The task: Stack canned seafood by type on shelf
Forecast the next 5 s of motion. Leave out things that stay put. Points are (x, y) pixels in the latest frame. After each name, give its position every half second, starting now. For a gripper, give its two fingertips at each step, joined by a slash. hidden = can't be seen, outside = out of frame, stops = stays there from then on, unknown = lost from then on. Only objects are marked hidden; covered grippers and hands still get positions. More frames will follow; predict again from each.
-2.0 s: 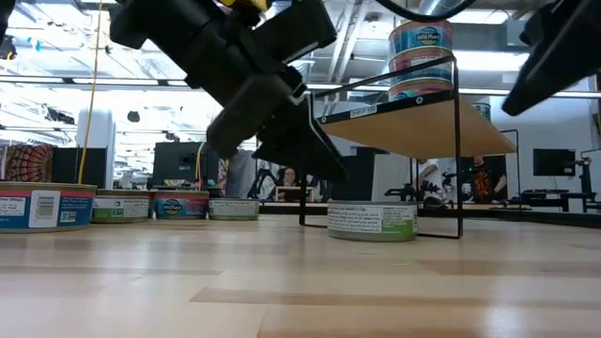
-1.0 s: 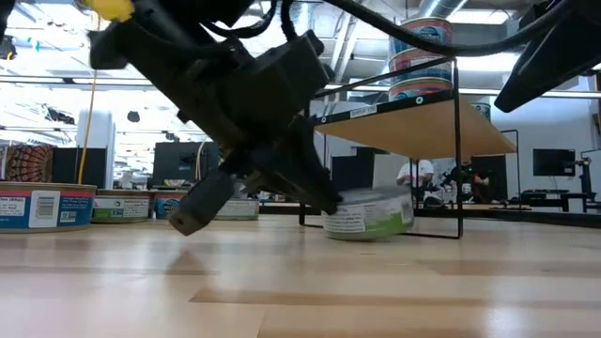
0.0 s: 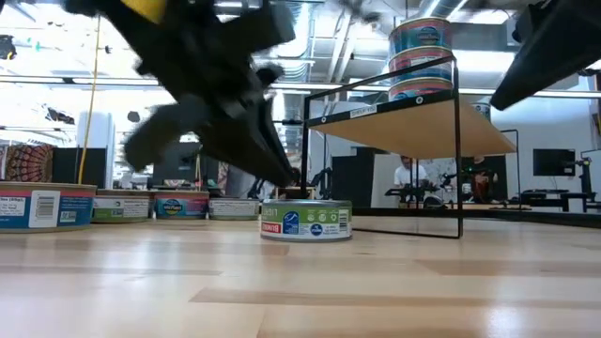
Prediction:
green-label tuna can: (306, 221) (298, 220) (301, 219) (314, 221) (315, 208) (309, 189) (310, 184) (326, 192) (341, 192) (348, 192) (338, 192)
robot's left gripper: (286, 180)/(284, 183) (272, 183)/(262, 192) (275, 189)/(270, 196) (281, 230)/(272, 236) (282, 231)/(274, 237) (275, 228)/(269, 233) (287, 217)/(280, 219) (276, 190)/(269, 191) (263, 150)/(255, 149) (268, 153)/(249, 149) (284, 142)/(263, 150)
robot's right gripper: (499, 103)/(481, 124) (398, 167)/(397, 174) (354, 235)/(364, 227) (346, 239)/(359, 230) (334, 219)/(349, 208) (310, 169)/(330, 161) (299, 157)/(319, 149) (303, 155)/(321, 146) (340, 124)/(360, 132) (351, 131)/(374, 143) (356, 169)/(378, 156)

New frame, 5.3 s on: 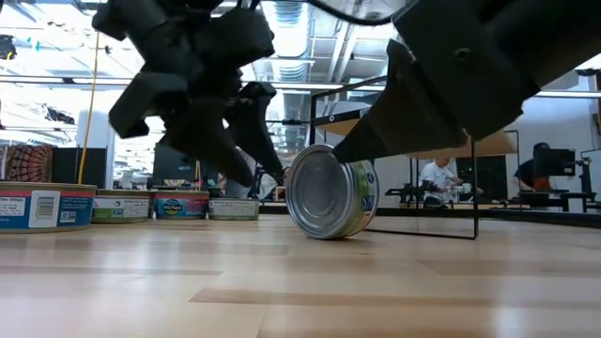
green-label tuna can: (332, 192) (336, 192) (341, 192) (356, 139) hidden hidden hidden (476, 80) (483, 78) (485, 82) (478, 91)
robot's left gripper: (274, 169)/(249, 182) (283, 155)/(257, 159) (289, 148)/(258, 149) (289, 119)/(258, 115) (300, 23)/(272, 1) (305, 52)/(290, 32) (300, 70)/(295, 64) (299, 58)/(299, 53) (298, 60)/(298, 56) (300, 55)/(298, 54) (301, 52)/(299, 51)
robot's right gripper: (333, 171)/(366, 156) (325, 171)/(364, 162) (321, 195)/(357, 180) (339, 186)/(353, 174) outside outside (461, 74)/(463, 64) (468, 83)/(467, 73) (471, 87)/(468, 74) (479, 92)/(479, 78) (471, 104)/(469, 88)

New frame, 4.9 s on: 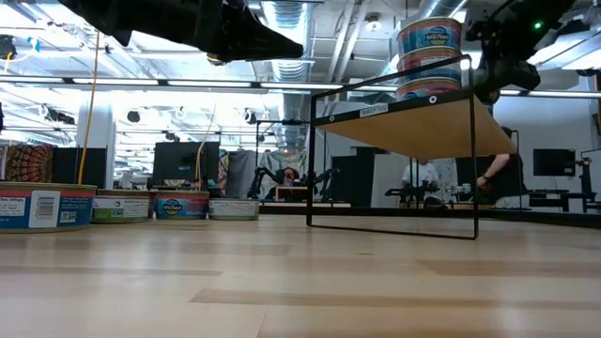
blue and pink salmon can: (181, 205) (181, 205) (181, 205) (181, 205) (181, 205) (181, 205) (181, 205) (182, 207) (170, 208) (196, 210) (216, 212)
robot's left gripper: (301, 50)/(300, 50) (299, 60)/(295, 61) (299, 60)/(294, 61) (299, 59)/(294, 59) (254, 92)/(248, 87) (199, 155)/(197, 160) (189, 176)/(187, 187) (184, 191)/(173, 185) (199, 144)/(174, 142) (181, 174)/(165, 184) (219, 184)/(200, 189)
robot's right gripper: (473, 102)/(472, 88) (466, 90)/(466, 74) (464, 84)/(464, 71) (482, 89)/(479, 75) outside/(442, 3) outside outside outside outside outside outside

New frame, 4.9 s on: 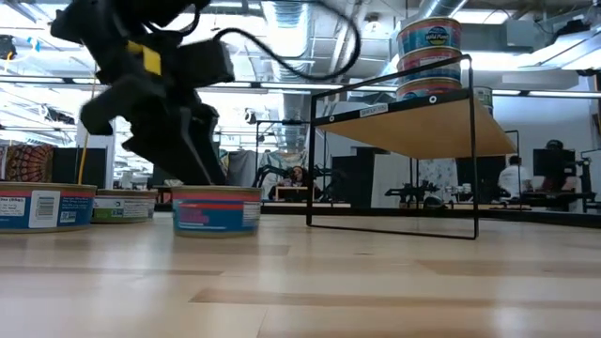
blue and pink salmon can: (217, 211) (213, 214) (212, 214) (227, 213) (205, 193) (239, 186) (263, 185) (261, 185) (269, 173) (288, 154) hidden
robot's left gripper: (209, 192)/(191, 200) (240, 113)/(212, 109) (210, 175)/(166, 212) (193, 200)/(183, 212) (161, 223)/(161, 224) (171, 112)/(171, 112) (285, 99)/(249, 75) (248, 170)/(191, 154) (271, 157)/(241, 146) (286, 77)/(267, 67) outside

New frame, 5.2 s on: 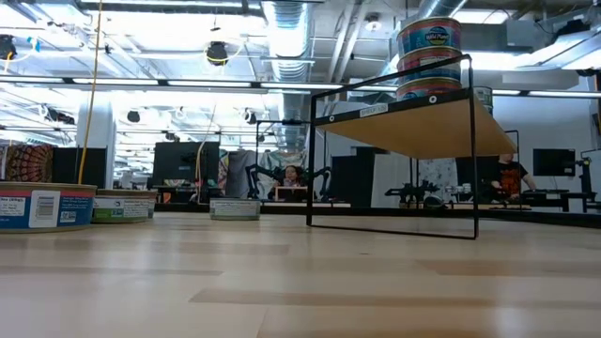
robot's left gripper: outside outside outside (393, 4)/outside (396, 20)/outside (399, 17)/outside (397, 25)/outside outside (284, 61)/(275, 52) (224, 157)/(213, 168) (235, 190)/(219, 206)

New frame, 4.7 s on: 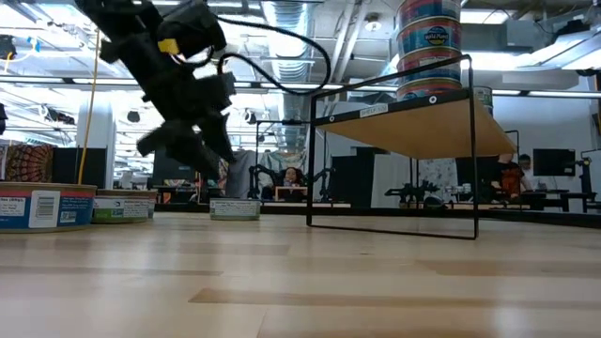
green-label tuna can: (234, 209) (236, 209) (227, 211) (194, 218) (193, 218) (193, 218) (210, 194) (245, 221) (252, 220) (259, 219) (263, 219)
robot's left gripper: (234, 163)/(219, 178) (228, 205)/(212, 220) (208, 205)/(194, 212) (180, 181)/(157, 183) (183, 144)/(158, 154) (178, 203)/(149, 227) (154, 219)/(153, 220) (146, 194)/(146, 194) (209, 181)/(188, 196) (222, 212)/(196, 237) (206, 222)/(205, 223)

